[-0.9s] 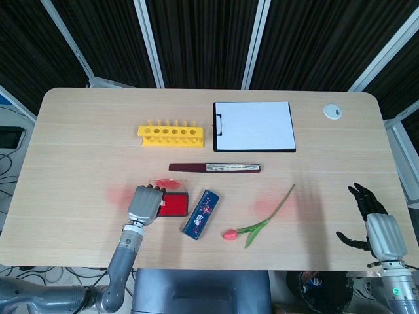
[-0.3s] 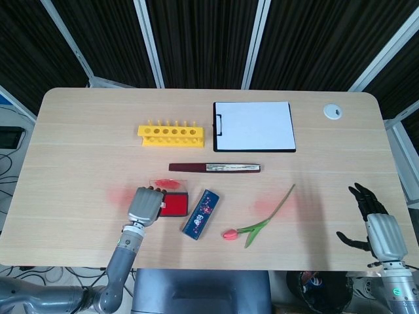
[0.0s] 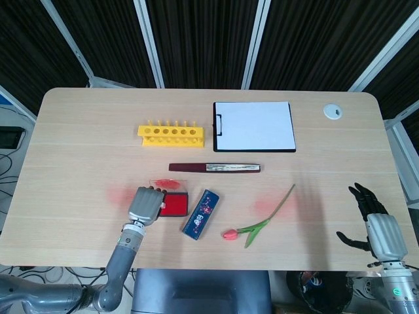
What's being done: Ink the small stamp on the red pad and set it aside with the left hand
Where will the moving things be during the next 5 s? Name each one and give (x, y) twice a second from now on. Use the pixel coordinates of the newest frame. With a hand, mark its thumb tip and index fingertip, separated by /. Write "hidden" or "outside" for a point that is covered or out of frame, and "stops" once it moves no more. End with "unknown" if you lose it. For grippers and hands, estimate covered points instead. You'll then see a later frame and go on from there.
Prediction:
small red and white stamp: (158, 205) (159, 205) (160, 205) (160, 205) (162, 204) (163, 205) (160, 204) (148, 202) (134, 202) stops
left robot hand: (158, 210)/(163, 198) (158, 210)/(164, 199) (159, 210)/(164, 199) (159, 209)/(165, 198) (162, 209)/(168, 198) (163, 209)/(169, 198) (159, 209)/(165, 198) (148, 207)/(153, 196) (133, 208)/(138, 196) stops

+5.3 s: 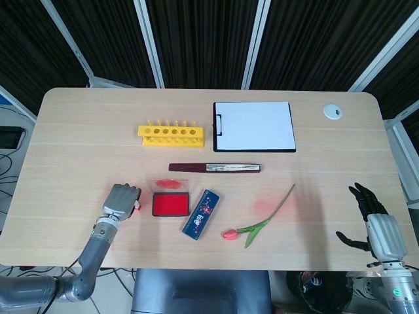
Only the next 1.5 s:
left robot hand: (132, 209)/(137, 198) (132, 210)/(137, 197) (131, 213)/(137, 195) (126, 215)/(136, 181)

